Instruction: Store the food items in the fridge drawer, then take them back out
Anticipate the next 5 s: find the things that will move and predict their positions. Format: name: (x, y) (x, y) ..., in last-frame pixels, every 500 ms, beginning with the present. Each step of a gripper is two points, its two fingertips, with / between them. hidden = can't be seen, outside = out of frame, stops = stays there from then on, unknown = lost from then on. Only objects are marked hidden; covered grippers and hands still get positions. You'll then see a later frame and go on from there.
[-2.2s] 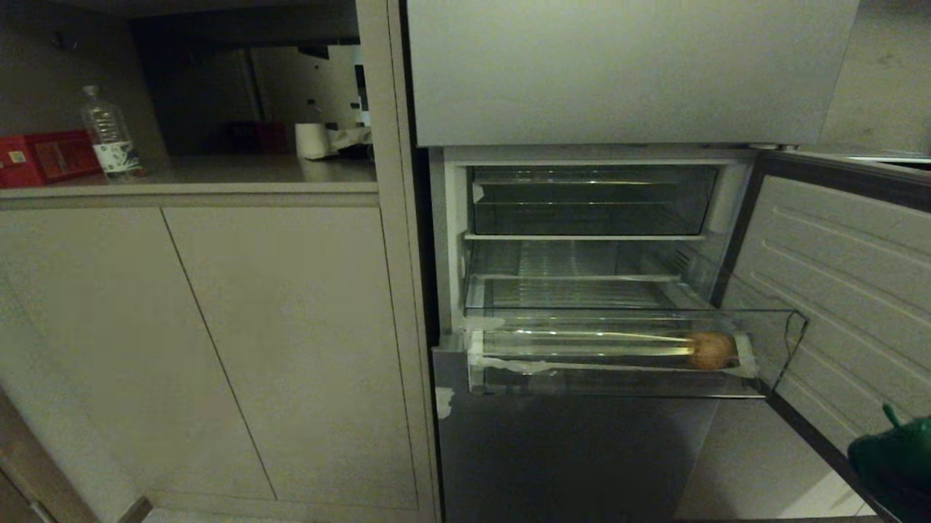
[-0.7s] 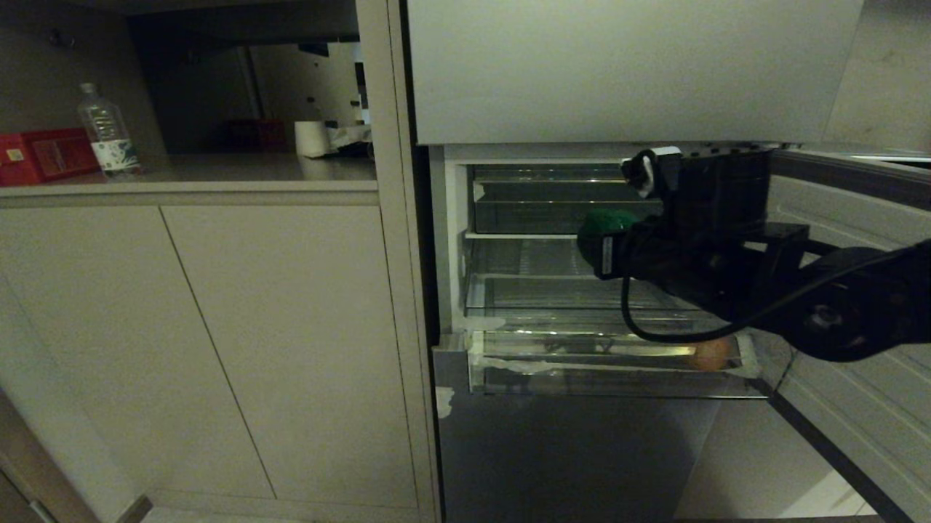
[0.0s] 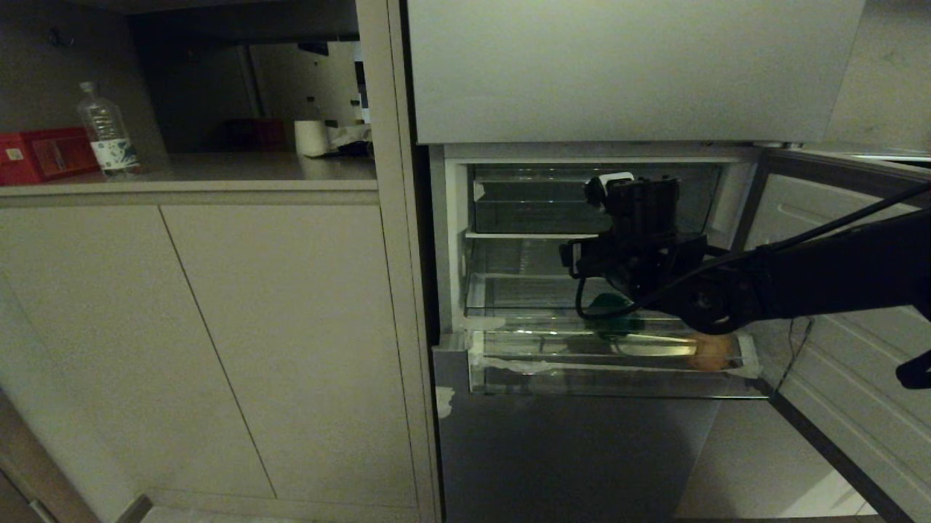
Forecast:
green bell pepper: (611, 314) (639, 325) (639, 325) (639, 325) (639, 325) (638, 325) (638, 325) (637, 324) (627, 310) (613, 293) (605, 282)
clear plastic fridge drawer: (614, 325) (614, 325) (614, 325) (614, 325) (614, 325) (614, 325) (614, 325) (614, 325) (606, 310) (594, 291) (588, 280)
brown onion: (710, 350) (710, 350) (710, 350) (710, 350) (710, 350) (710, 350) hidden hidden (697, 331) (673, 310) (657, 293)
robot's right gripper: (566, 241)/(622, 237) (573, 259)/(641, 249) (682, 280)/(716, 273) (800, 295)/(803, 295) (921, 308)/(924, 308) (916, 327)/(919, 327) (700, 360)/(702, 360) (631, 368)/(632, 367) (589, 334)/(590, 333) (553, 285)/(555, 284) (526, 264)/(527, 264)

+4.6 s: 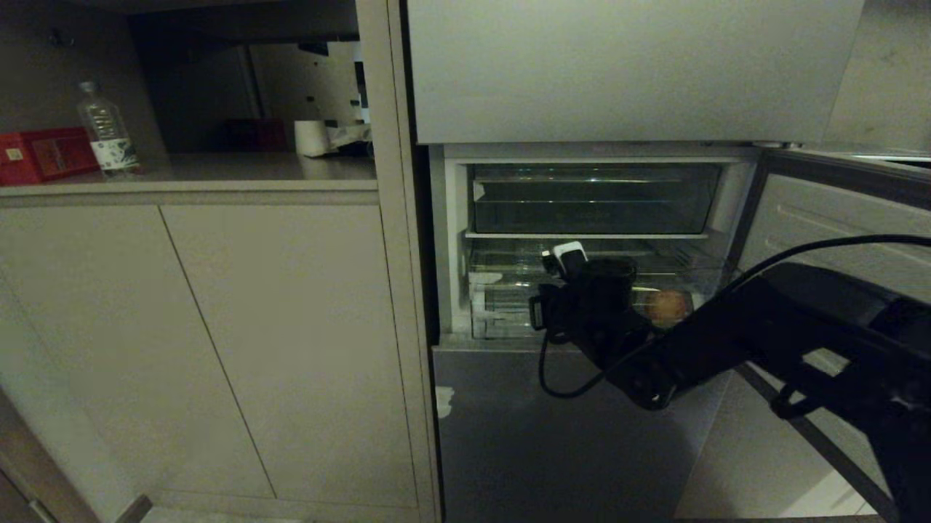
green bell pepper: (610, 289) (603, 281) (600, 276) (598, 272) stops
clear plastic fridge drawer: (592, 288) (587, 278) (585, 274) stops
brown onion: (668, 305) (654, 291) (648, 284) (644, 280) (644, 280) (644, 280) (644, 280) (641, 280) stops
robot's right gripper: (545, 279)/(546, 279) (526, 265)/(527, 265) (529, 256)/(531, 256) (542, 286)/(543, 286) (546, 278)/(547, 278) (544, 273)/(545, 273) (588, 287)/(589, 287) (623, 282)/(624, 282) (614, 273)/(615, 272) (620, 288)/(621, 288) (651, 317)/(652, 317)

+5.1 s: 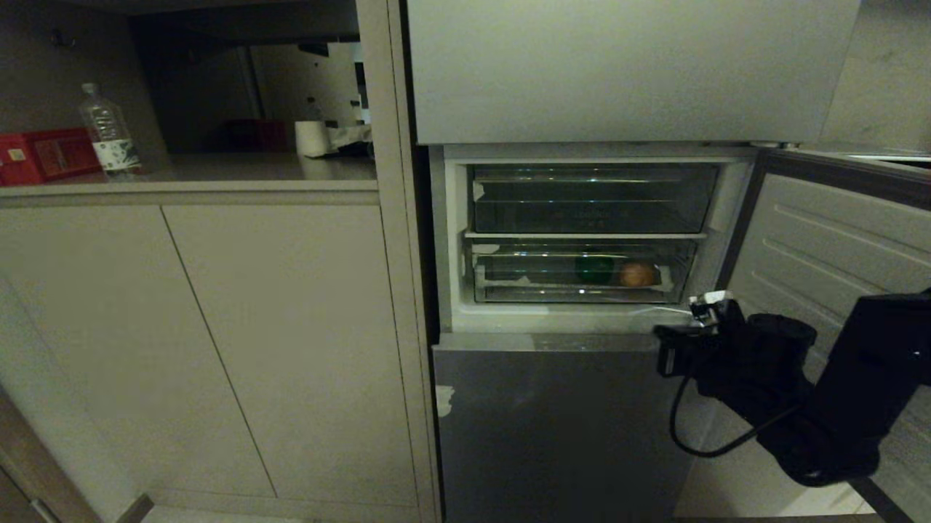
green bell pepper: (594, 269) (594, 269) (594, 269) (594, 269) (594, 269) (594, 269) (586, 259) (578, 245) stops
clear plastic fridge drawer: (580, 270) (580, 270) (580, 270) (580, 270) (580, 270) (580, 270) (573, 259) (565, 245) stops
brown onion: (636, 275) (636, 275) (636, 275) (636, 275) (636, 275) (636, 275) (626, 265) (615, 251) stops
silver fridge door: (855, 323) (855, 323) (855, 323) (855, 323) (855, 323) (855, 323) (838, 313) (815, 299) (806, 294) stops
robot's right gripper: (657, 324)/(659, 324) (719, 386)/(721, 386) (837, 336)/(839, 335) outside outside outside outside outside outside outside outside

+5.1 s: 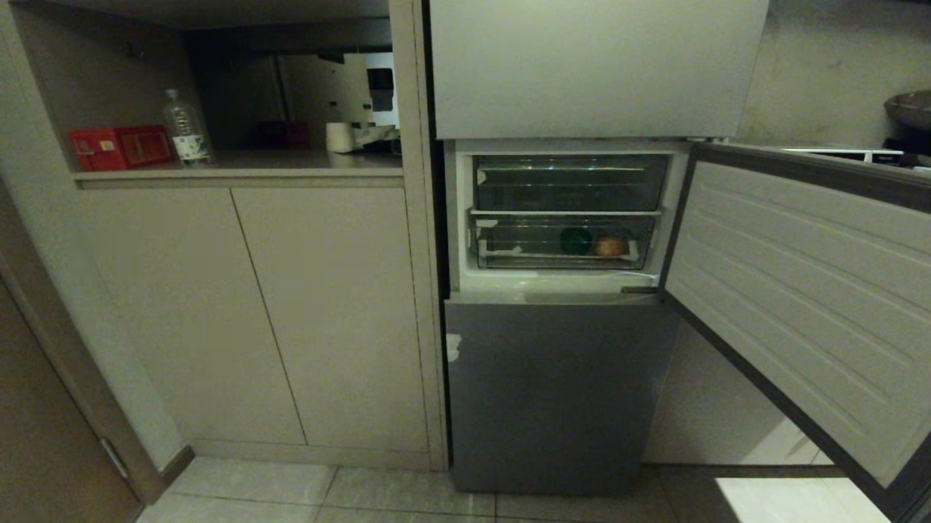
silver fridge door: (806, 293) (793, 295) (780, 296) (766, 298) (730, 297) (691, 292) (638, 275) (593, 254) (584, 246) (590, 251) (590, 252)
robot's right gripper: outside outside outside outside (845, 295)/(846, 295) (819, 273)/(820, 273) (661, 228)/(662, 228) (486, 139)/(488, 139) (510, 177)/(512, 177) (543, 184)/(544, 184) (538, 198)/(539, 198)

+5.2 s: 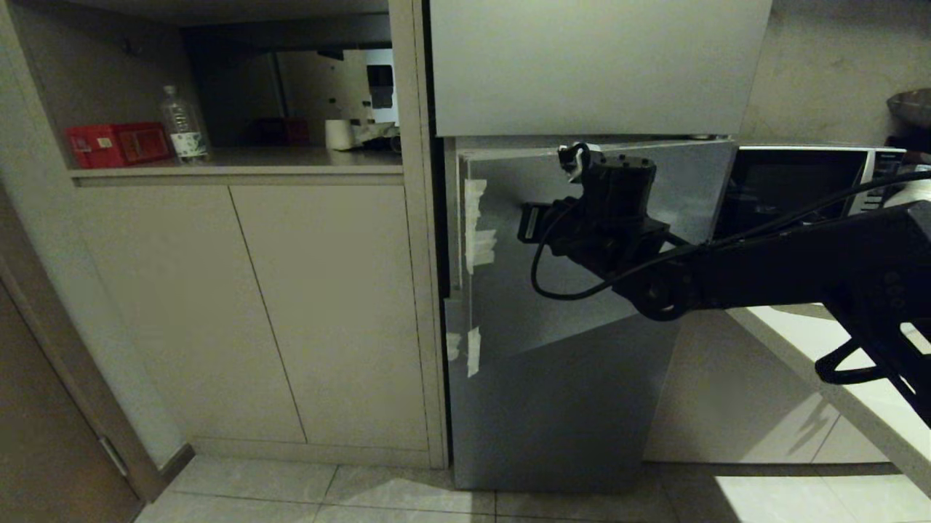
silver fridge door: (589, 251) (588, 250) (588, 250) (587, 247) (586, 240) (587, 233) stops
robot's right gripper: (530, 202)/(532, 202) (526, 210)/(528, 210) (525, 213)/(526, 213) (525, 204)/(526, 204) (515, 209)/(516, 209) (528, 215)/(529, 215) (531, 229)/(532, 229) (572, 241)/(574, 241) (830, 291)/(832, 290) outside outside

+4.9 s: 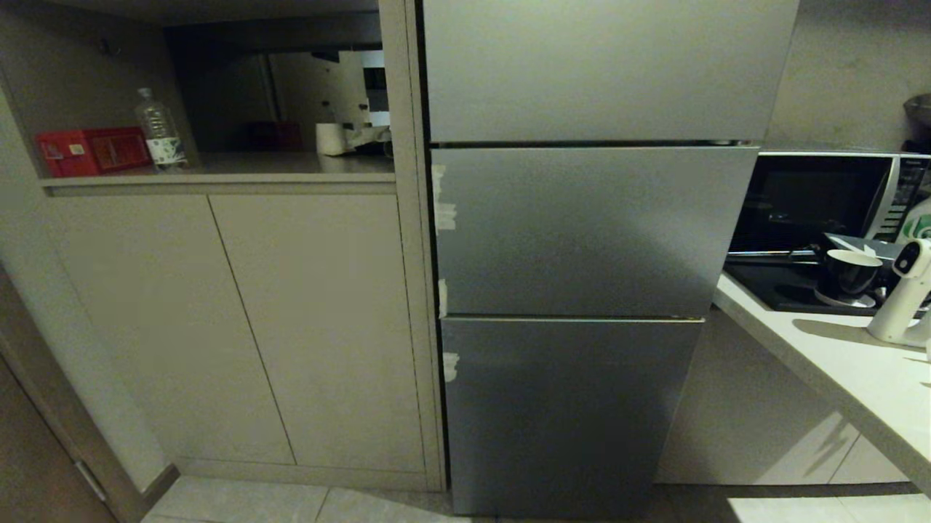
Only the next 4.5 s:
silver fridge door: (588, 231) (587, 231) (585, 232) (662, 245) (740, 257) (783, 272) (804, 289) (807, 297) (789, 296) (772, 294)

